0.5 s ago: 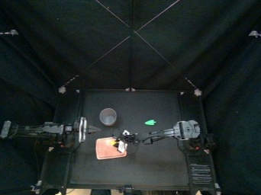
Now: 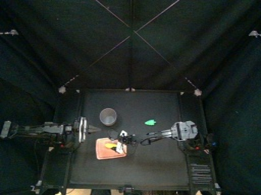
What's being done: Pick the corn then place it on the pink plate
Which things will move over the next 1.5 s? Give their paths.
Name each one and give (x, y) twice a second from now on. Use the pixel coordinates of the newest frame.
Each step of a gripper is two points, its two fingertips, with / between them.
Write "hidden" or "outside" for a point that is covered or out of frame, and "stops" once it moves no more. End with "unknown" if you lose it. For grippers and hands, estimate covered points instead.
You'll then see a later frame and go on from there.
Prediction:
right gripper: (110, 148)/(111, 138) (125, 144)/(125, 133) (143, 142)/(141, 131) (152, 141)/(151, 130)

